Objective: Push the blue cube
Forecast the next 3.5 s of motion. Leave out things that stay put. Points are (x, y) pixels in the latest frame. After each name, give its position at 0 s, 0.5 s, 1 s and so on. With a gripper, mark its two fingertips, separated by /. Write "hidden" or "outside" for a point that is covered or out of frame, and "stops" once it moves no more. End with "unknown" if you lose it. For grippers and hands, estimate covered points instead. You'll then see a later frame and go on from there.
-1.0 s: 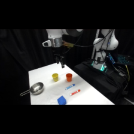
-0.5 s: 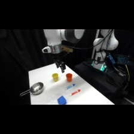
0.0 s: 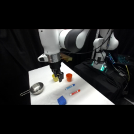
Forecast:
robot gripper: (56, 77)/(60, 82) (55, 80)/(58, 85) (58, 89)/(60, 93) (58, 94)/(60, 98) (58, 94)/(60, 99) (56, 87)/(59, 92) (53, 80)/(57, 85) (50, 75)/(56, 80)

